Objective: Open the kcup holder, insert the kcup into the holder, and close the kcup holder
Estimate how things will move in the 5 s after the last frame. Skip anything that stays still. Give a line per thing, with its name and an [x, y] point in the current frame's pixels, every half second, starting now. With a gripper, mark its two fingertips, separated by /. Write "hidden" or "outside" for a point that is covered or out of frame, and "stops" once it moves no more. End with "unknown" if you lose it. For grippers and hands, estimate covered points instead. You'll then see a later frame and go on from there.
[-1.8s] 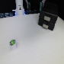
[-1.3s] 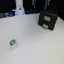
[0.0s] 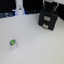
black k-cup holder drawer with grey handle: [48, 17] [48, 17] [48, 17] [48, 17] [48, 17] [48, 17] [48, 19] [47, 20] [47, 22] [46, 24] [46, 24]
robot gripper with teal finger pads: [44, 10]/[52, 13] [44, 13]/[52, 17] [44, 18]/[52, 21] [44, 19]/[52, 22] [44, 19]/[51, 22] [44, 19]/[50, 22] [43, 22]/[50, 24] [42, 24]/[49, 27] [41, 27]/[49, 31] [40, 30]/[48, 34] [39, 30]/[48, 35]

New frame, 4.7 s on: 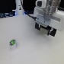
robot gripper with teal finger pads: [40, 30]/[48, 35] [39, 30]/[48, 36] [37, 29]/[47, 36] [33, 28]/[41, 38] [30, 29]/[35, 41] [26, 29]/[28, 42] [22, 30]/[22, 43] [18, 33]/[17, 46] [14, 37]/[13, 50] [13, 39]/[12, 50] [13, 41]/[12, 50]

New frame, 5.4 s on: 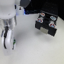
white k-cup with green lid: [13, 44] [17, 35] [22, 26] [29, 16] [36, 10] [42, 8] [46, 8] [47, 10] [48, 13] [47, 15] [47, 16]
robot gripper with teal finger pads: [13, 42]/[12, 49] [18, 33]/[17, 39] [22, 24]/[22, 28] [28, 14]/[30, 17] [34, 9]/[38, 11] [40, 6]/[45, 8] [44, 7]/[49, 9] [45, 9]/[50, 10] [45, 11]/[50, 13] [45, 13]/[50, 15] [45, 15]/[50, 17]

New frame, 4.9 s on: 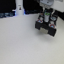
white k-cup with green lid: [47, 17] [49, 14] [48, 16] [47, 17] [47, 19] [47, 20] [47, 20] [47, 20] [47, 20] [47, 20] hidden
robot gripper with teal finger pads: [45, 15]/[50, 17] [47, 13]/[52, 14] [46, 14]/[51, 16] [45, 16]/[50, 17] [45, 17]/[50, 19] [44, 18]/[51, 20] [43, 17]/[53, 20] [43, 17]/[54, 20] [42, 23]/[54, 28] [41, 29]/[54, 35] [42, 33]/[53, 36]

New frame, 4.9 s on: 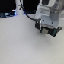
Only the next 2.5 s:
black k-cup holder drawer with grey handle: [46, 24] [47, 24] [47, 21] [48, 19] [48, 17] [48, 17]
robot gripper with teal finger pads: [42, 33]/[53, 36] [41, 33]/[51, 34] [43, 30]/[52, 30] [44, 25]/[52, 25] [45, 21]/[51, 20] [48, 18]/[54, 17]

